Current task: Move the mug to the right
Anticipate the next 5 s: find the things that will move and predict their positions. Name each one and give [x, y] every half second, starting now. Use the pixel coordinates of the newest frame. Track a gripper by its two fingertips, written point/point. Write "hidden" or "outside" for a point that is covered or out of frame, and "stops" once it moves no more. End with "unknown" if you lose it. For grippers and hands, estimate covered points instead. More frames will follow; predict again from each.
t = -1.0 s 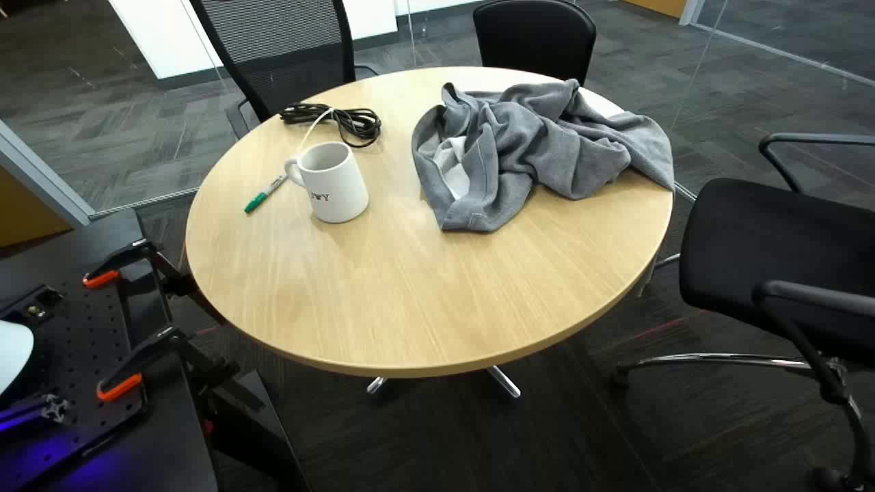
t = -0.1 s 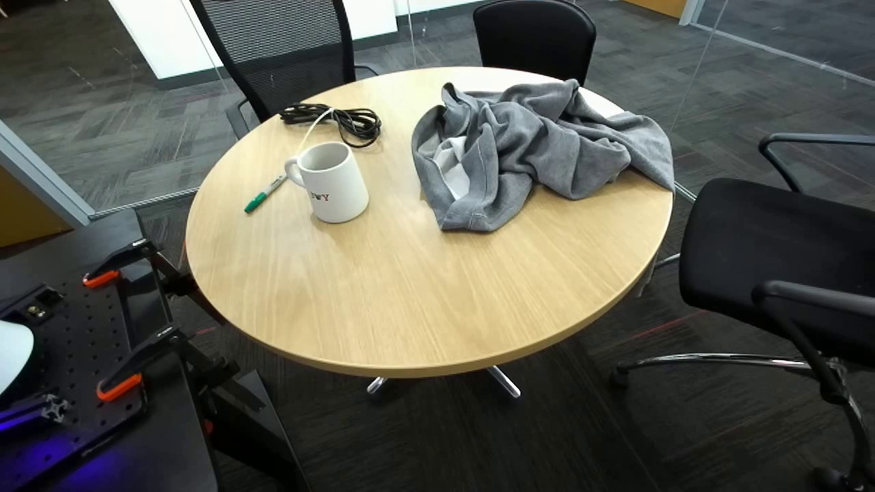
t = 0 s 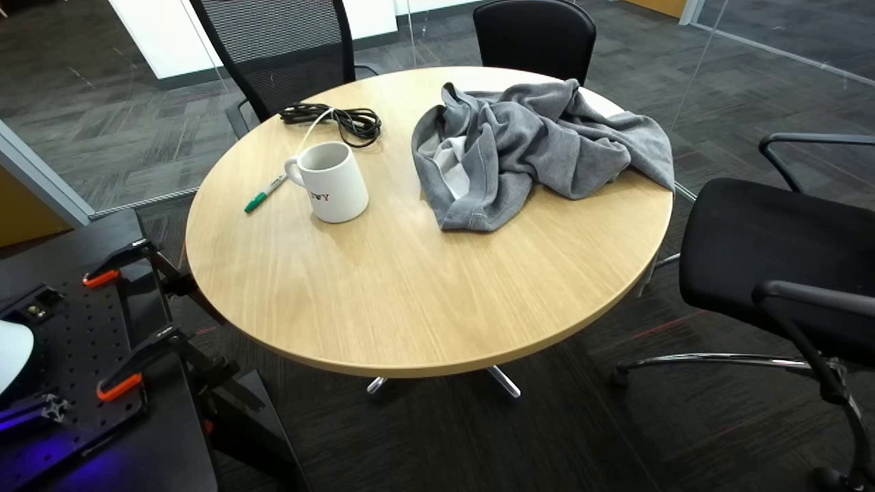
gripper: outside outside outside [219, 55]/[229, 28] [243, 119]/[255, 88] [252, 149]/[264, 116] [259, 155]/[270, 122] [291, 171]/[297, 139] [309, 186]/[311, 156] [317, 201]/[316, 170] [323, 206]/[322, 186]

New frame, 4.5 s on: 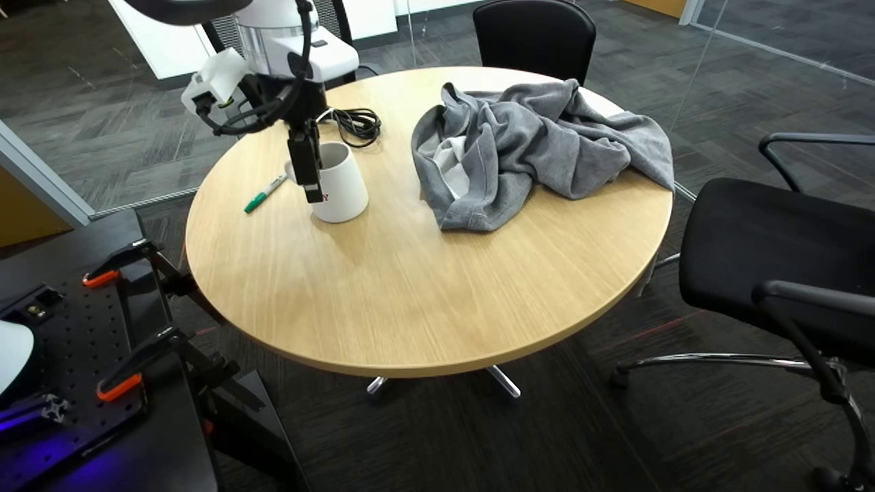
white mug: [330, 182] [328, 182] [326, 182] [335, 192] [351, 210] [367, 227] [373, 228] [378, 227] stops
gripper: [317, 200]/[316, 169] [323, 206]/[321, 185] [329, 196]/[329, 193] [337, 199]/[336, 196] [352, 221]/[352, 217] [364, 246]/[365, 242] [376, 249]/[377, 244] [379, 244]/[380, 239] [379, 247]/[381, 242] [385, 245]/[389, 227] [378, 225]/[384, 195]

